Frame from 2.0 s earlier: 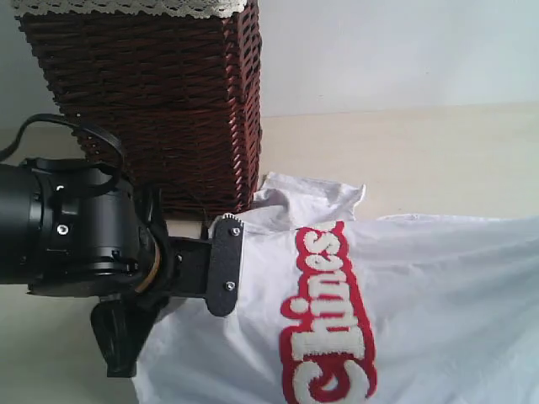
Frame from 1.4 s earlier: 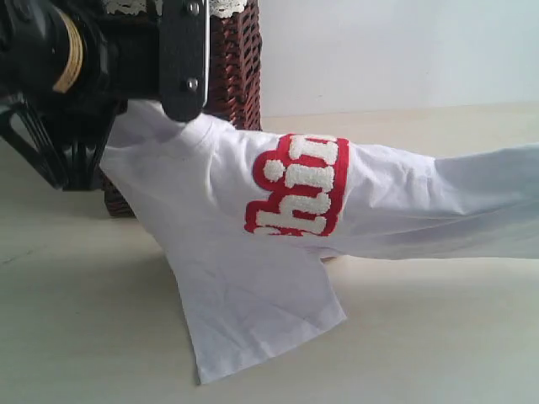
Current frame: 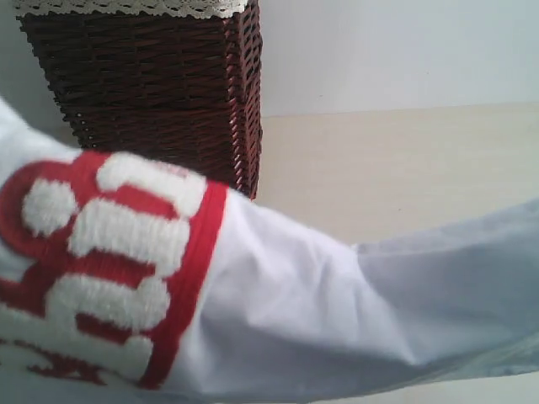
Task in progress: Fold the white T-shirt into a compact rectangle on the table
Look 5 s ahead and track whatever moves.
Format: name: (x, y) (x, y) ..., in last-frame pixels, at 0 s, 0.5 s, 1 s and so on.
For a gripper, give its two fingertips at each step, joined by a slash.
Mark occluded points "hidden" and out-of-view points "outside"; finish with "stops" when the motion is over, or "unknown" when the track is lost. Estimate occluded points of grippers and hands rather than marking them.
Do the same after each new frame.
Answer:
white T-shirt: (244, 295) (260, 304) (277, 314) (295, 310) (312, 290) stops
robot's left gripper: outside outside (97, 165)/(100, 168) (162, 185)/(164, 187) (175, 174)/(179, 179) (134, 128)/(169, 166) (101, 155)/(101, 156) outside outside outside outside

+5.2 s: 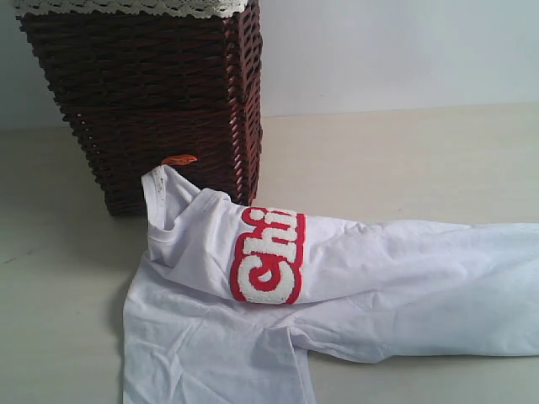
white T-shirt: (312, 292) (312, 292) (312, 292) (317, 287) (322, 281) (324, 279) (320, 281) (316, 285) (314, 283) (312, 280) (312, 279)
robot's right gripper: outside outside outside (535, 212)/(537, 212) (533, 183)/outside outside outside outside (532, 202)/(533, 203) (479, 185)/(494, 187) (439, 187)/(467, 183)

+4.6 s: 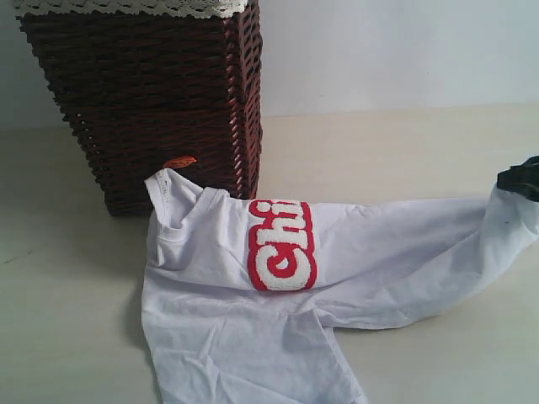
white T-shirt: (312, 279) (312, 279) (312, 279) (312, 279) (315, 280) (319, 283) (322, 285) (322, 285) (323, 285) (335, 282) (350, 280)
robot's right gripper: (461, 189)/(485, 190) (455, 174)/(483, 166) (493, 251)/(505, 232) (491, 230)/(508, 221) (484, 237)/(485, 236) outside outside (531, 205)/outside (504, 243)/(523, 242) (526, 268)/(526, 267) (531, 222)/(537, 221)

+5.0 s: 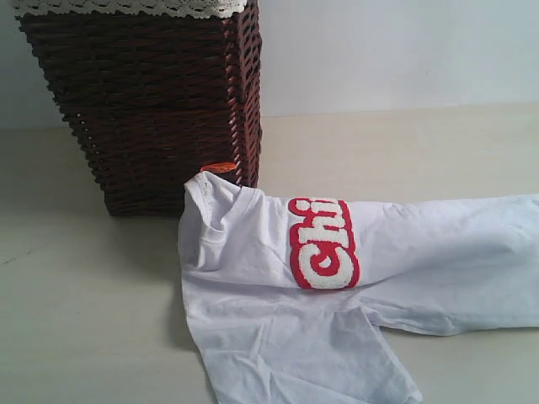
white T-shirt: (350, 280) (350, 280) (350, 282) (345, 296) (345, 299) (345, 300) (345, 300) (345, 300) (349, 309) (355, 330) (352, 330)
robot's right gripper: (531, 222)/(537, 221) (339, 219)/(343, 212) (254, 331)/(254, 330) (264, 373)/(264, 373) (260, 331)/(260, 331) (266, 279)/(266, 279) (250, 287)/(250, 287) outside outside outside outside

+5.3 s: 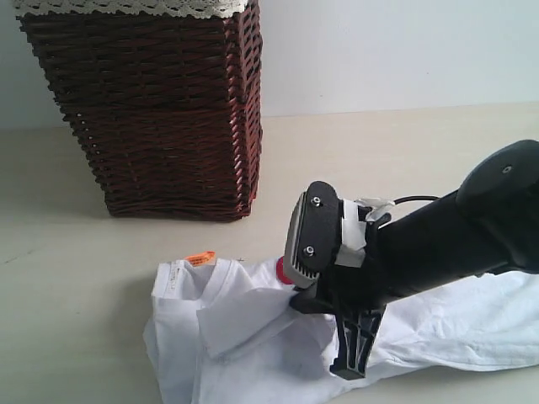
robot's right gripper: (267, 351)/(268, 344) (276, 323)/(293, 283) (217, 357)/(236, 308) (279, 301)/(295, 264) (261, 283)/(274, 257) outside outside outside outside outside outside

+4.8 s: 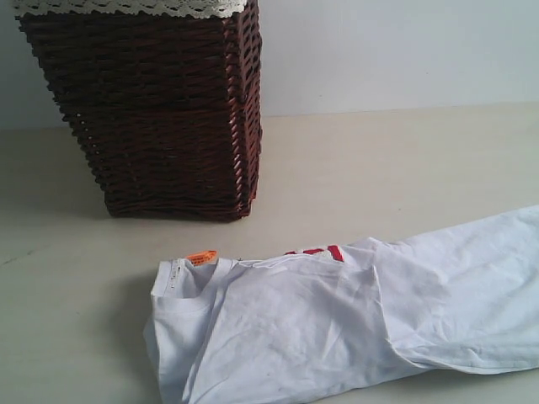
white T-shirt: (349, 313) (349, 313) (349, 313) (349, 313) (349, 313) (349, 313) (349, 313) (346, 312) (337, 308) (325, 298) (320, 295)
robot's left gripper: outside outside outside (50, 256)/(51, 256) (186, 305)/(188, 311) (174, 264)/(214, 294) (174, 298)/(219, 317) (170, 304)/(215, 316) (144, 273)/(148, 273) (111, 263)/(142, 266) (91, 279)/(135, 287)

